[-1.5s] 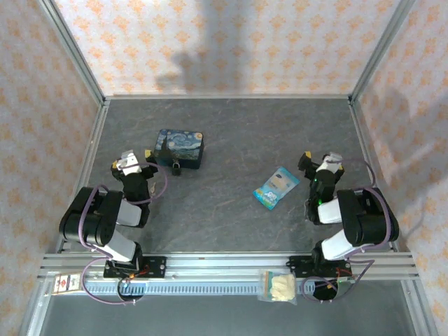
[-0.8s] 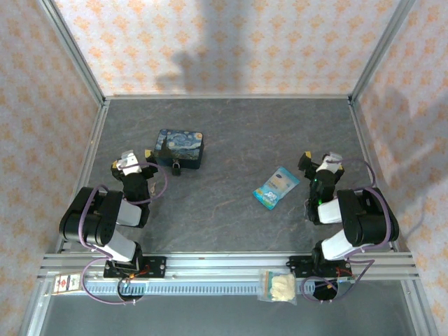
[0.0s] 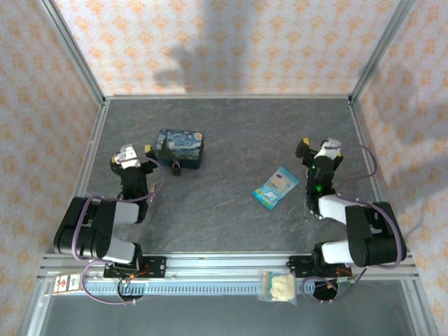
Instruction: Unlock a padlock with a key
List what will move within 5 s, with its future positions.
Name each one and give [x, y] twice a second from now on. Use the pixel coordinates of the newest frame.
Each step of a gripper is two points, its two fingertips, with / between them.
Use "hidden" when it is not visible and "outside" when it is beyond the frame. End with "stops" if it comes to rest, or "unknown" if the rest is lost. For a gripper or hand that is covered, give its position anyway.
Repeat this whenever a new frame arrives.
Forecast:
Starry Night tin box: [180, 148] [187, 148] [195, 148] [204, 148] [221, 148] stops
small metal padlock: [176, 168] [184, 168] [192, 168] [202, 168] [217, 168] stops
small silver keys: [153, 192] [153, 192] [153, 192] [153, 192] [153, 192] [153, 192] hidden hidden hidden [194, 167] [205, 163]
robot's left gripper: [122, 151]/[147, 144] [136, 122]/[160, 117] [153, 138]/[172, 133] [190, 145]/[203, 141] [185, 140]/[200, 134] [153, 178]/[170, 172] [149, 185]/[158, 182] [152, 184]/[154, 183] [163, 171]/[163, 171] [196, 155]/[196, 155] [214, 152]/[214, 152]
robot's right gripper: [304, 140]/[329, 145] [284, 136]/[308, 140] [264, 141]/[285, 143] [262, 141]/[283, 145] [256, 145]/[277, 148] [247, 154]/[268, 155] [248, 153]/[268, 155] [249, 151]/[270, 152] [244, 153]/[264, 153] [223, 167]/[231, 161] [211, 165]/[216, 159]

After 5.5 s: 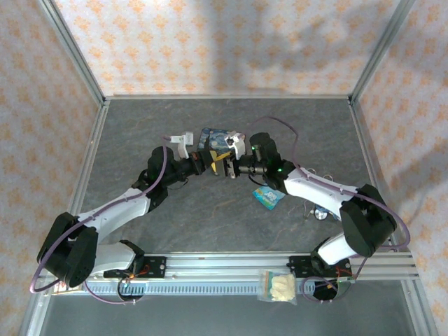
small silver keys: [216, 160] [217, 159] [218, 163] [225, 156] [226, 152] [225, 150] [225, 153] [225, 155] [226, 159] stops
robot's left gripper: [217, 153]/[217, 153] [219, 153]/[219, 153] [214, 146]/[222, 146] [214, 158]/[221, 155] [221, 154]/[223, 148] [224, 150]/[224, 147] [223, 149]/[223, 149] [231, 153]/[231, 153] stops
robot's right gripper: [211, 166]/[214, 161] [212, 164]/[212, 164] [219, 169]/[219, 168] [234, 154]/[234, 154] [229, 152]/[229, 152] [228, 152]/[228, 152] [228, 155]/[233, 153] [226, 157]/[232, 151] [227, 165]/[230, 160] stops

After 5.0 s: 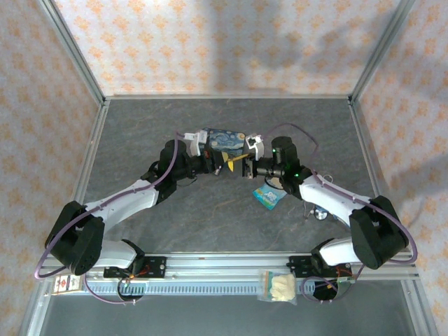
small silver keys: [227, 158] [225, 159] [224, 164] [223, 168] [225, 196] [222, 205] [221, 206] hidden hidden hidden [226, 200]
robot's left gripper: [229, 155]/[229, 155] [215, 148]/[222, 147] [225, 151]/[229, 148] [218, 148]/[223, 144] [195, 150]/[201, 144] [195, 152]/[201, 146] [194, 152]/[200, 147] [192, 155]/[198, 149] [189, 154]/[195, 148] [187, 153]/[193, 147] [201, 170]/[206, 165]
robot's right gripper: [228, 165]/[231, 162] [228, 163]/[228, 163] [228, 162]/[228, 162] [228, 166]/[228, 165] [227, 201]/[227, 201] [223, 207]/[230, 203] [222, 207]/[230, 203] [224, 204]/[232, 201] [221, 208]/[232, 202] [229, 202]/[230, 202] [228, 194]/[228, 194]

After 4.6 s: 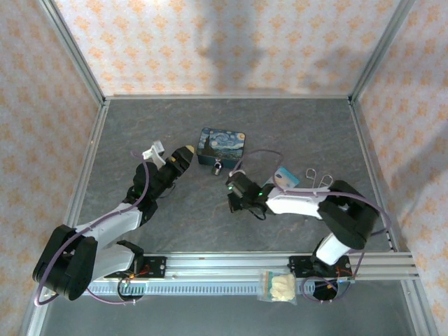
small silver keys: [230, 209] [225, 198] [221, 186] [220, 181] [221, 167] [221, 167] [221, 167] [220, 168] [220, 169] [219, 169] [223, 167]
robot's left gripper: [188, 153]/[194, 147] [205, 173]/[209, 168] [218, 176]/[220, 172] [221, 172]/[221, 172] [221, 156]/[221, 156] [224, 157]/[224, 157] [223, 155]/[223, 155] [221, 157]/[221, 157] [221, 158]/[221, 158] [215, 159]/[215, 158] [204, 158]/[209, 154]
robot's right gripper: [231, 200]/[231, 200] [227, 194]/[227, 194] [220, 184]/[220, 184] [218, 180]/[220, 179] [225, 168]/[229, 164] [222, 167]/[224, 163] [222, 167]/[223, 165] [220, 167]/[220, 166] [219, 168]/[219, 167] [219, 170]/[219, 170] [225, 168]/[225, 168]

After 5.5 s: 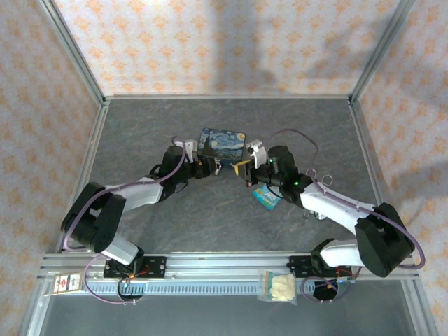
Starry Night tin box: [221, 148] [221, 148] [221, 144] [217, 145] [213, 142] [212, 141] [212, 141] [213, 141] [212, 140] [209, 140] [207, 140]
small metal padlock: [217, 168] [217, 167] [220, 164] [222, 164] [219, 162] [218, 161] [218, 161] [219, 161] [219, 160] stops
small silver keys: [233, 167] [237, 171] [238, 175] [241, 177] [233, 178] [227, 173] [227, 172] [227, 173] [226, 171] [223, 169] [222, 166]
robot's left gripper: [204, 161]/[217, 161] [211, 169]/[221, 170] [222, 162]/[226, 162] [227, 163]/[227, 163] [224, 161]/[224, 160] [223, 160]/[223, 160] [223, 159]/[223, 159] [224, 160]/[224, 160] [224, 159]/[224, 159] [223, 160]/[223, 159] [220, 157]/[220, 157]
robot's right gripper: [234, 167]/[234, 167] [238, 172]/[238, 172] [239, 177]/[239, 177] [241, 176]/[241, 176] [233, 182]/[233, 182] [227, 172]/[227, 172] [226, 172]/[226, 172] [227, 174]/[227, 174] [226, 172]/[226, 172] [223, 167]/[223, 167] [221, 164]/[221, 164]

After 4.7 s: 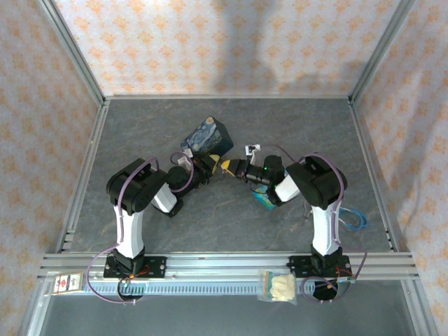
small metal padlock: [216, 160] [216, 159] [216, 158] [215, 157] [215, 157] [216, 157] [215, 157] [214, 157] [213, 149] [213, 149] [214, 153]
small silver keys: [222, 167] [221, 165] [221, 164] [221, 163] [221, 162] [221, 163] [219, 165] [218, 164] [217, 157] [218, 157] [220, 161]
robot's left gripper: [221, 159]/[221, 158] [221, 157]/[221, 157] [219, 155]/[219, 155] [217, 153]/[217, 153] [219, 155]/[219, 155] [219, 155]/[219, 155] [219, 156]/[219, 155] [218, 156]/[218, 156] [219, 148]/[219, 147] [216, 144]/[216, 144] [219, 151]/[219, 151]
robot's right gripper: [222, 166]/[222, 166] [221, 165]/[221, 165] [219, 163]/[219, 163] [217, 159]/[218, 164] [219, 159]/[221, 162] [221, 164]/[222, 165] [219, 165]/[220, 166] [219, 165]/[219, 165] [219, 158]/[219, 158] [217, 154]/[217, 154] [224, 159]/[224, 164]

